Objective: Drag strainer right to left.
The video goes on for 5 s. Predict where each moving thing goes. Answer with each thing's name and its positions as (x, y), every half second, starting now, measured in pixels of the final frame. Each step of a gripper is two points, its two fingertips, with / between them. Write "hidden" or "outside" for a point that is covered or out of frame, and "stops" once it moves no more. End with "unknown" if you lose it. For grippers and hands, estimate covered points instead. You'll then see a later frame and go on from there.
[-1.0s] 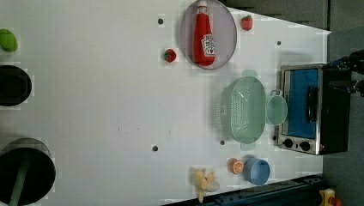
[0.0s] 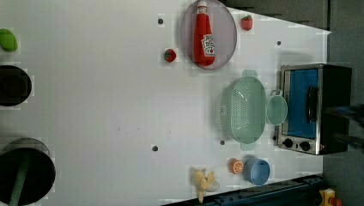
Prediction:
green oval strainer: (245, 110) (245, 110) (244, 110) (241, 109) (238, 108) (227, 111) (216, 110) (198, 111) (179, 112) (167, 110) (154, 111)
black robot gripper: (323, 110)/(332, 137) (249, 115)/(260, 138) (236, 95)/(240, 119) (231, 97)/(233, 121) (226, 99)/(226, 123) (213, 104)/(217, 129) (201, 99)/(202, 124) (177, 100)/(181, 126) (159, 101)/(163, 128) (146, 96)/(149, 125) (132, 98)/(136, 127)

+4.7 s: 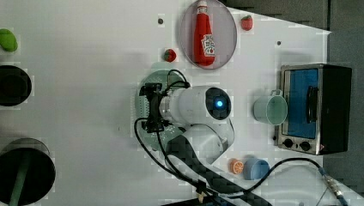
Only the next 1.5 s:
green oval strainer: (162, 109) (149, 113) (143, 114) (142, 114)
black robot gripper: (140, 94)/(143, 123) (125, 101)/(130, 130) stops

